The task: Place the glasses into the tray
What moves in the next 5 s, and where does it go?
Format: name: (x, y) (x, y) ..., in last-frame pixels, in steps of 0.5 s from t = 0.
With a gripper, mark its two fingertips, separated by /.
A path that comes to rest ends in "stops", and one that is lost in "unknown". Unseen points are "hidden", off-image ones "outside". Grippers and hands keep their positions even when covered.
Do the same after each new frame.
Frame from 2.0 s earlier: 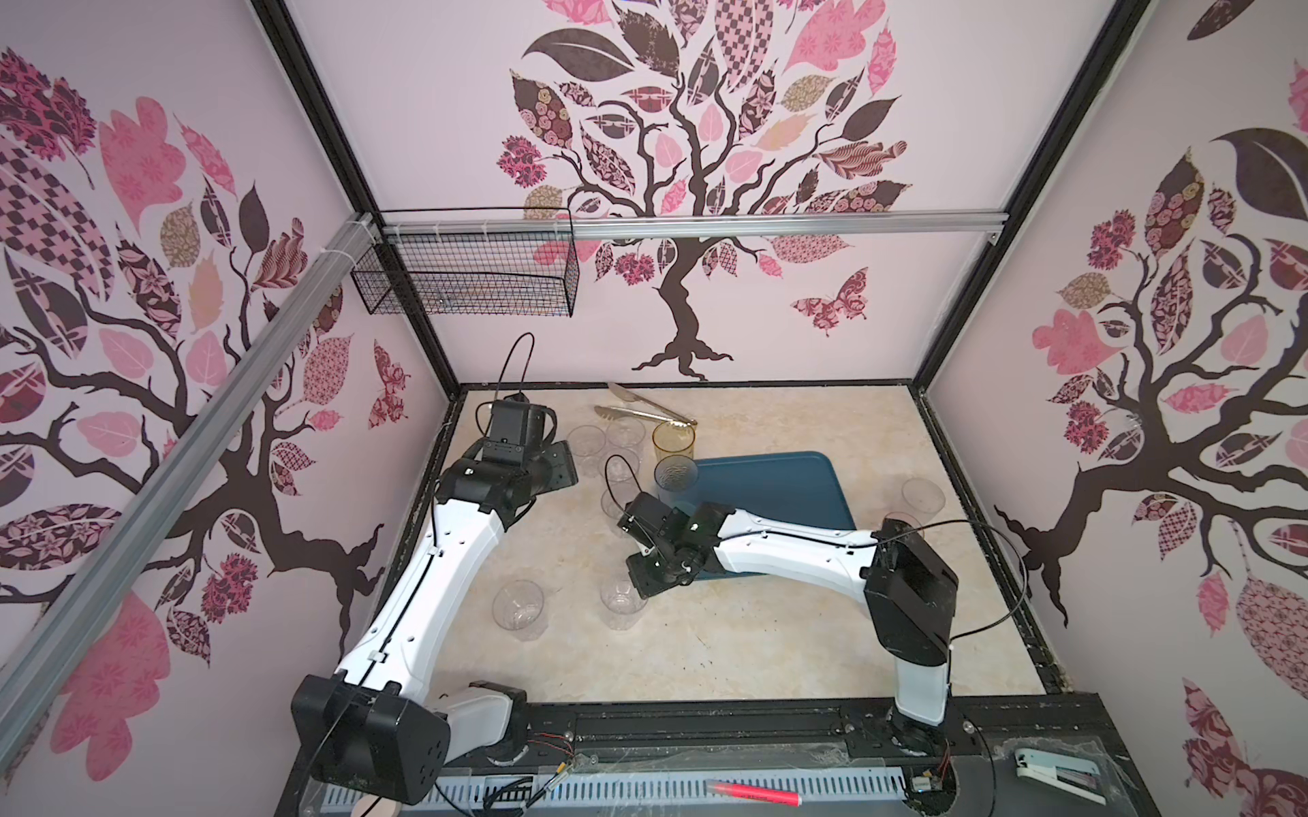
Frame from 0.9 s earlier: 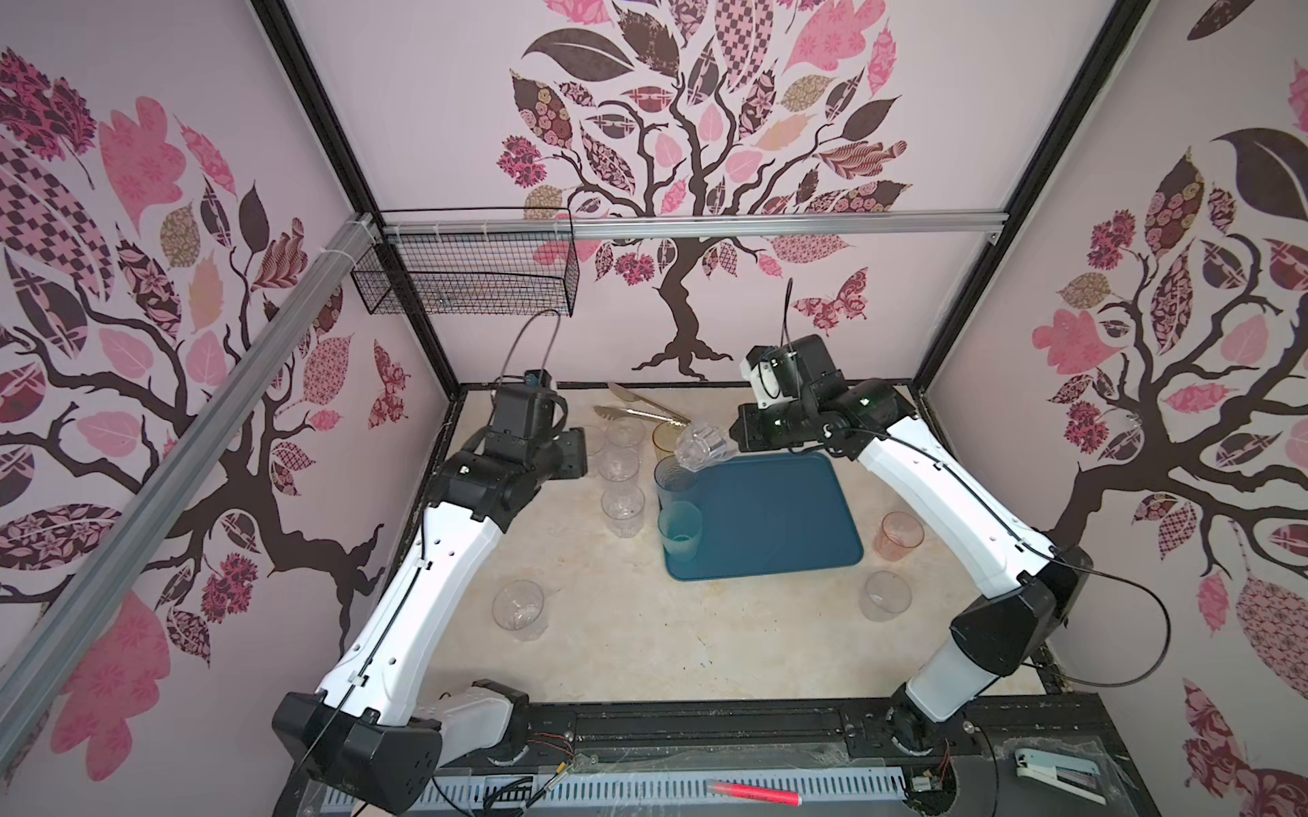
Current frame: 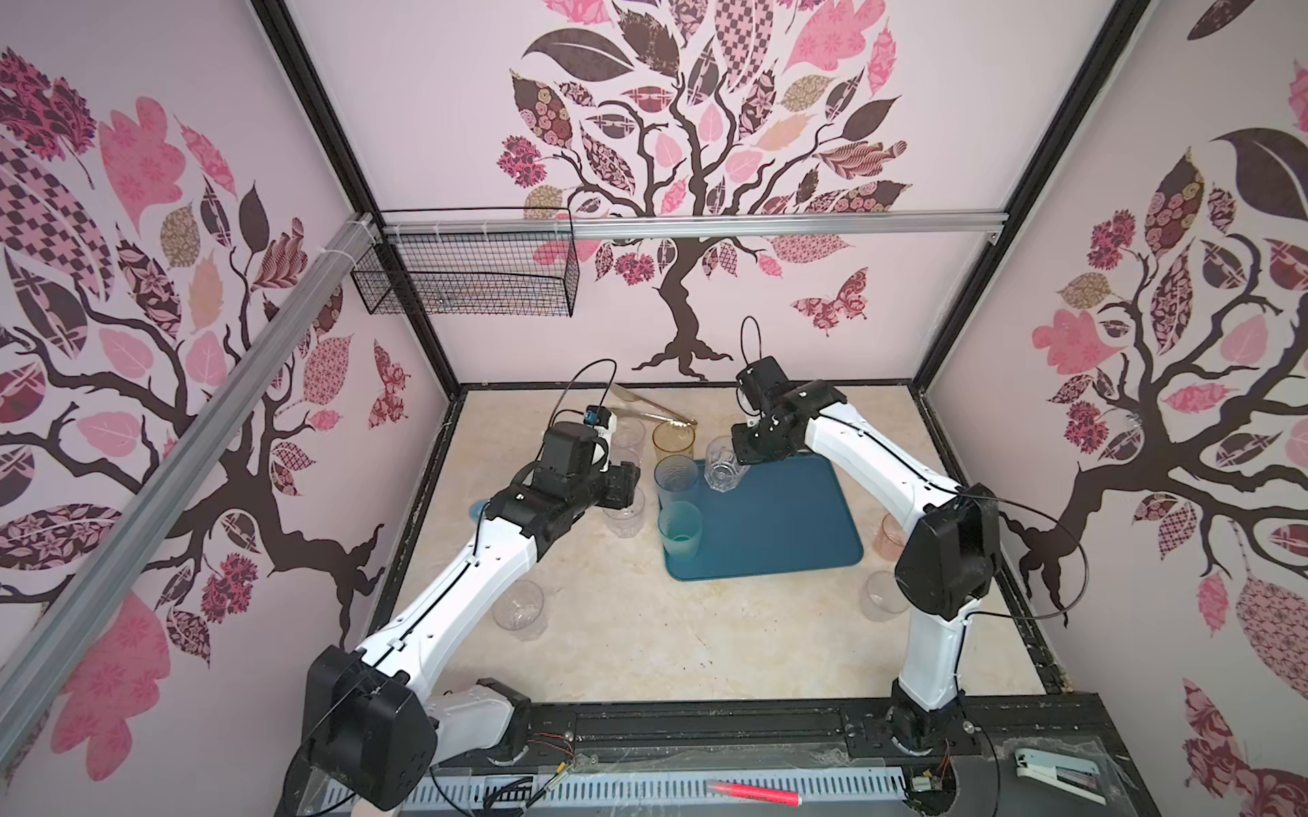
clear glass: (521, 609) (521, 609) (521, 609) (521, 609) (521, 609) (521, 609) (521, 609) (521, 609) (521, 609) (527, 610) (549, 604)
robot's left gripper: (607, 468)/(639, 473) (609, 472)/(640, 477) (606, 474)/(638, 479) (600, 476)/(633, 480) (564, 474)/(598, 473) (496, 511)/(532, 497) (475, 551)/(506, 527) (458, 566)/(489, 536) (458, 563)/(488, 534) (459, 564)/(488, 535) (461, 551)/(490, 523)
robot's right gripper: (746, 454)/(748, 453) (735, 456)/(738, 456) (733, 457)/(735, 457) (727, 450)/(738, 448) (738, 446)/(753, 443) (677, 489)/(697, 482) (598, 554)/(616, 543) (540, 583)/(562, 568) (532, 595)/(554, 580) (528, 604)/(543, 593) (548, 597)/(553, 593)

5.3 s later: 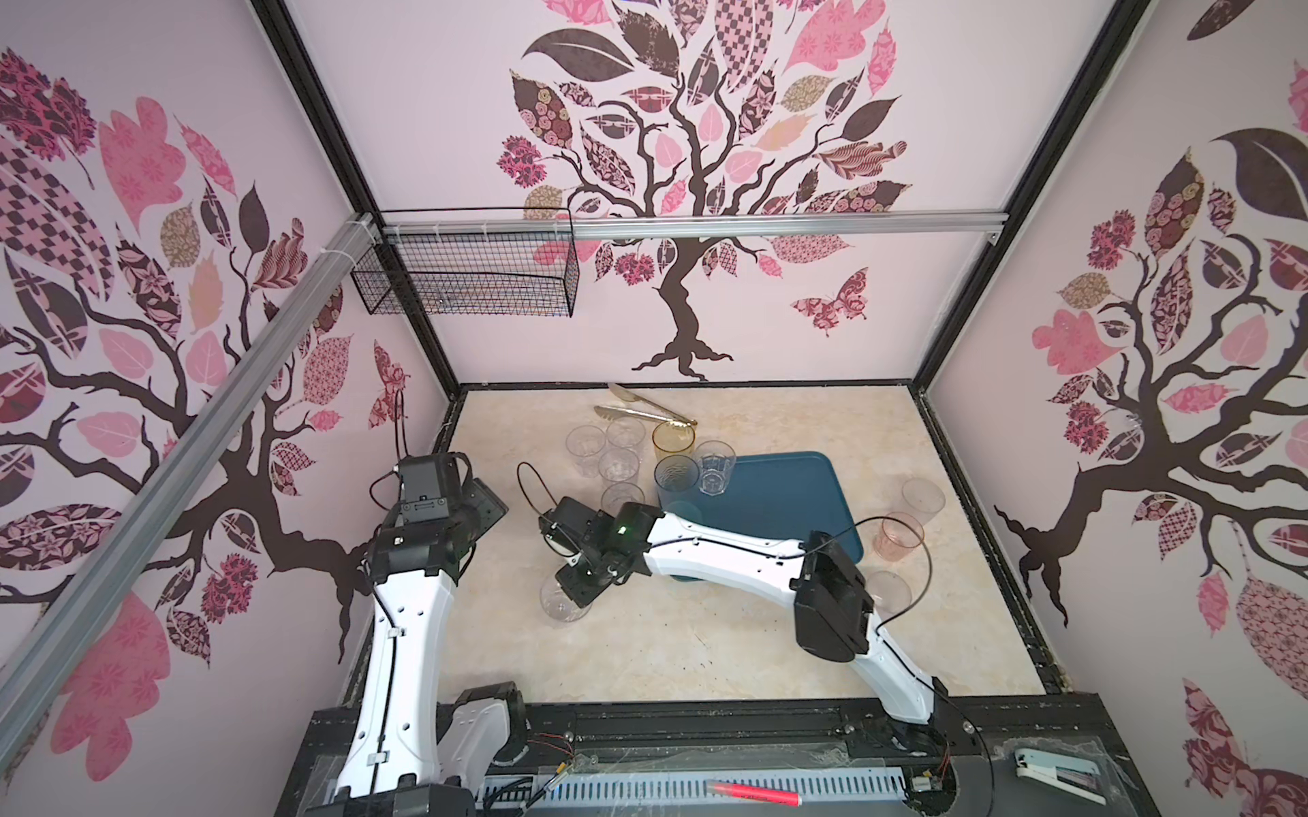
clear glass: (564, 598) (657, 532) (749, 486) (745, 508) (739, 505) (735, 504) (727, 503) stops
robot's left gripper: (462, 524)/(492, 497) (493, 482)/(524, 463) (583, 461)/(616, 455) (597, 453)/(629, 450) (598, 456)/(631, 454) (597, 456)/(631, 454) (596, 458)/(630, 456) (594, 457)/(628, 456) (561, 473)/(589, 467) (588, 517)/(604, 513) (589, 507)/(606, 505)
robot's right gripper: (574, 587)/(578, 583) (669, 514)/(674, 512) (771, 484)/(776, 483) (759, 509)/(764, 508) (752, 506)/(758, 505) (752, 506)/(757, 505) (741, 501)/(746, 501) (731, 501)/(745, 500) (730, 488)/(752, 487) (742, 482)/(766, 481) (742, 486)/(766, 485)

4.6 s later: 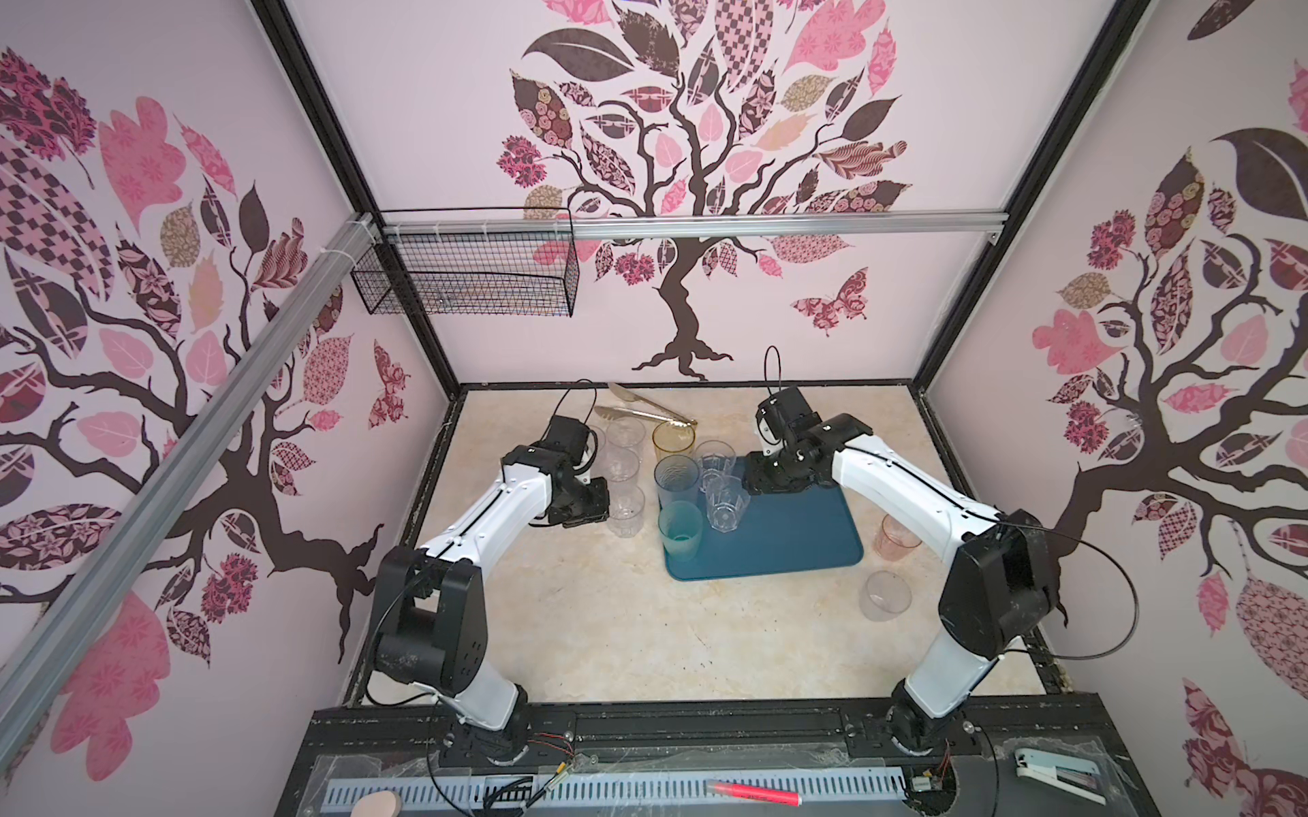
clear glass: (623, 511) (623, 511) (622, 512) (619, 515) (672, 498) (709, 517) (728, 539) stops
robot's left gripper: (591, 517)/(607, 514) (590, 507)/(606, 505) (599, 503)/(609, 502) (598, 507)/(599, 507) (608, 464)/(610, 464) (706, 523)/(707, 523) (706, 524)/(707, 525) (706, 521)/(710, 523) (706, 510)/(716, 515) (672, 464)/(691, 470) (630, 464)/(650, 469)
robot's right gripper: (743, 484)/(766, 483) (742, 486)/(766, 484) (744, 494)/(768, 493) (744, 491)/(767, 491) (773, 455)/(798, 459) (818, 467)/(842, 476) (807, 477)/(829, 485) (789, 486)/(811, 493) (777, 491)/(798, 499) (756, 486)/(777, 498) (731, 488)/(748, 497)

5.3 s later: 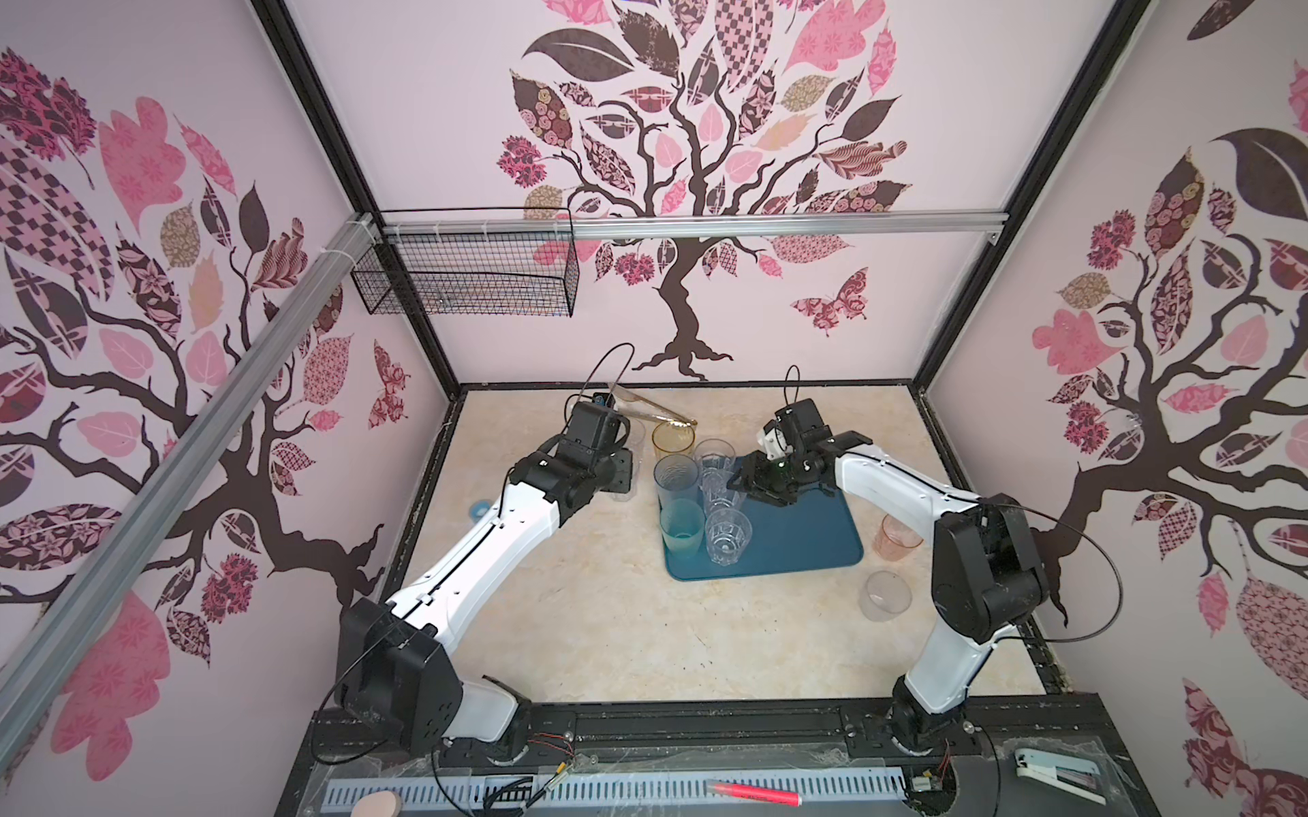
clear glass: hidden (587, 449) hidden (587, 449) (587, 449) (586, 451) (583, 447) (573, 404) (725, 423) (760, 447) (765, 455)
robot's left gripper: (604, 461)/(624, 463) (660, 466)/(684, 473) (604, 457)/(627, 456) (569, 453)/(585, 449) (558, 453)/(575, 450) (561, 455)/(573, 453) (561, 449)/(563, 449) (537, 411)/(540, 410) (715, 403)/(717, 403) (737, 434)/(739, 434) (742, 442)/(744, 443)
robot's right gripper: (728, 485)/(748, 494) (877, 455)/(909, 472) (831, 458)/(860, 471) (790, 460)/(817, 470) (783, 457)/(809, 467) (781, 470)/(806, 479) (780, 472)/(805, 481) (779, 471)/(804, 480) (822, 456)/(846, 471) stops

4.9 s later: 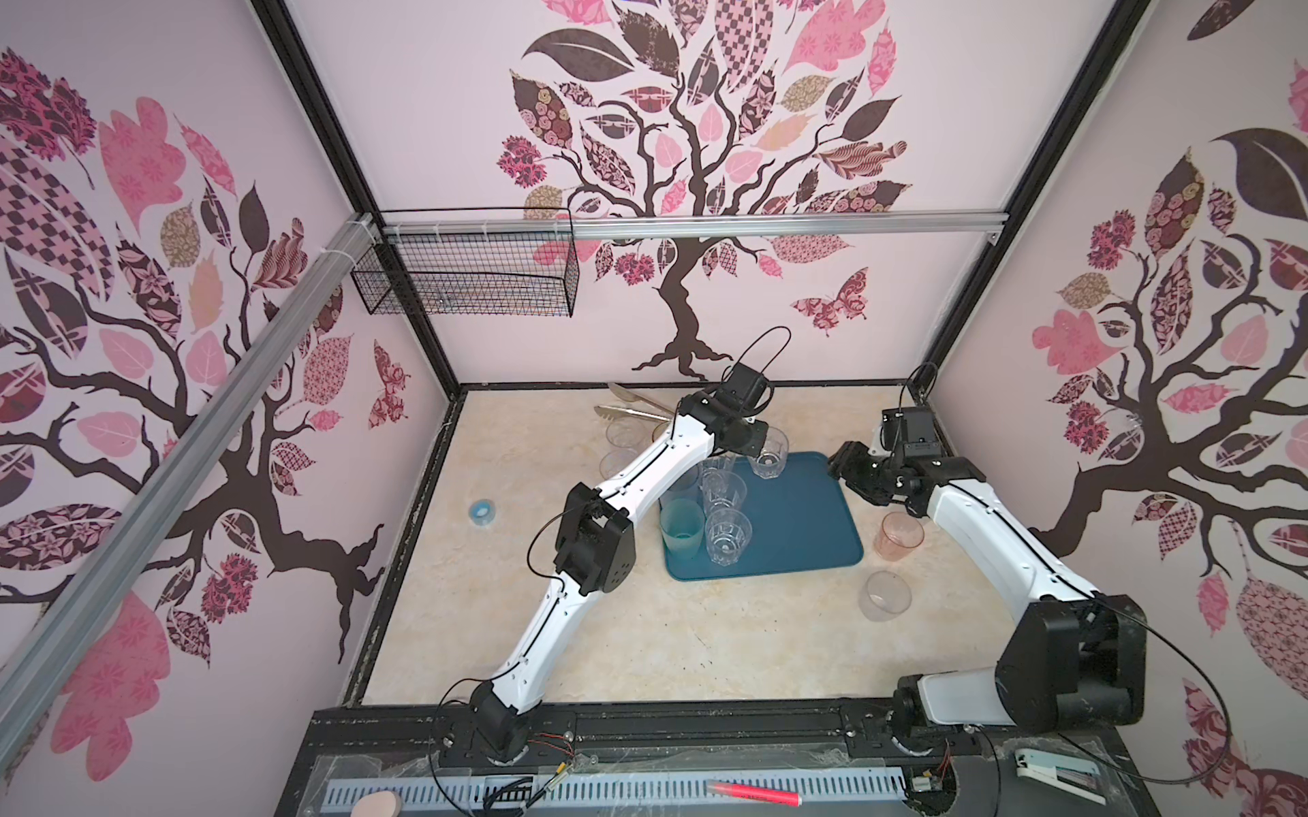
clear glass: (619, 476) (619, 476) (619, 476) (619, 476) (619, 476) (619, 476) (619, 476) (611, 465) (598, 448) (641, 427) (747, 457)
robot's left gripper: (745, 437)/(746, 437) (739, 447)/(740, 448) (738, 443)/(747, 445) (732, 385)/(748, 389) (573, 423)/(590, 422) (579, 475)/(593, 472) (581, 475)/(599, 471) (594, 476)/(605, 474) (590, 475)/(592, 474) (594, 421)/(597, 420) (752, 452)/(754, 452)
robot's right gripper: (826, 463)/(849, 480) (824, 463)/(847, 480) (823, 465)/(846, 481) (809, 462)/(831, 476) (767, 450)/(792, 459) (758, 466)/(788, 474) (754, 474)/(787, 480) (754, 475)/(787, 481) (755, 475)/(787, 480) (768, 457)/(800, 466) (837, 453)/(866, 474)

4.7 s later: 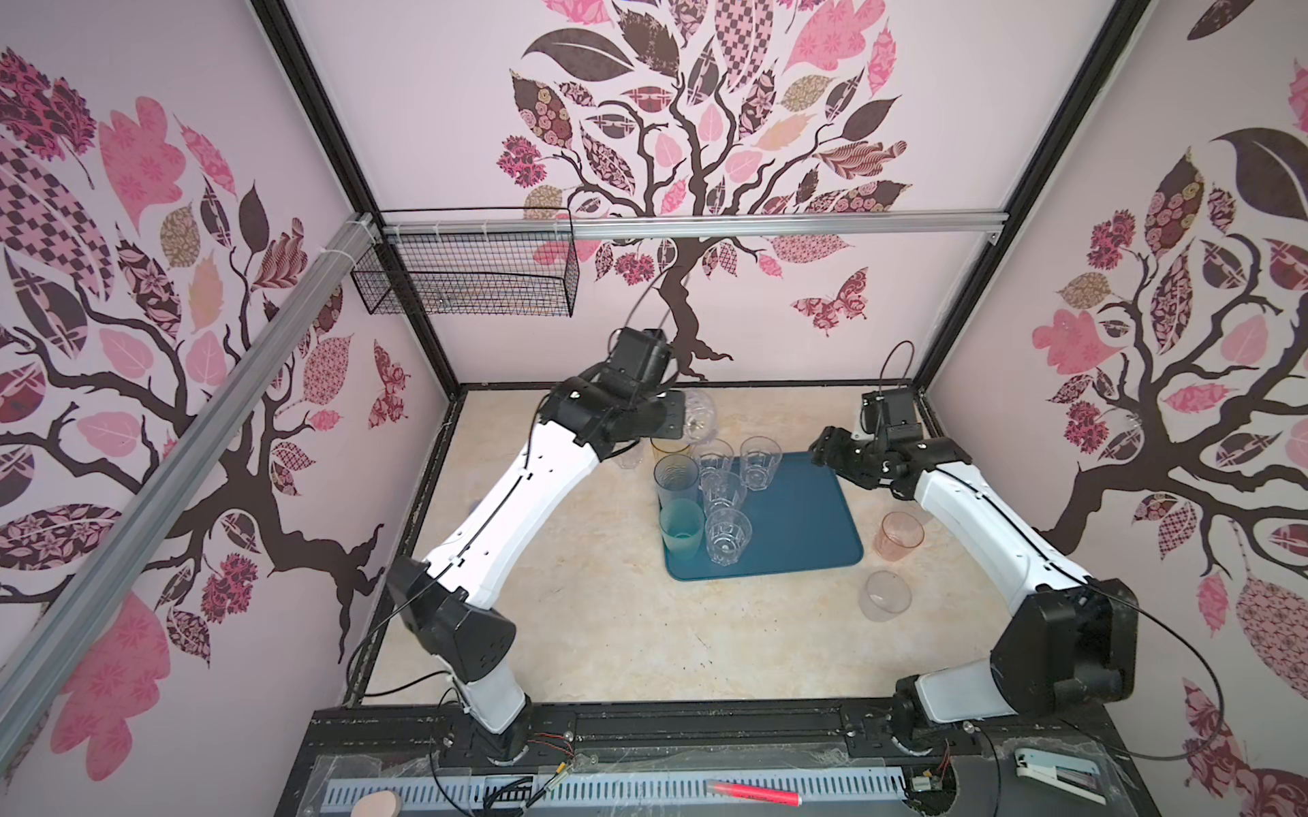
clear glass: (691, 417) (785, 484) (775, 498) stops
robot's left gripper: (667, 412)/(669, 412) (759, 470)/(761, 471) (753, 483)/(755, 484) (752, 480)/(754, 481) (748, 480)/(754, 482) (752, 448)/(767, 454) (697, 401)/(719, 407) (558, 411)/(582, 407) (573, 433)/(592, 429) (595, 431)/(612, 428) (604, 433)/(609, 432)
robot's right gripper: (807, 450)/(837, 465) (842, 457)/(871, 478) (840, 454)/(868, 476) (839, 454)/(867, 476) (837, 454)/(865, 475) (831, 456)/(859, 476) (799, 444)/(829, 460) (760, 449)/(794, 457) (763, 460)/(797, 466) stops

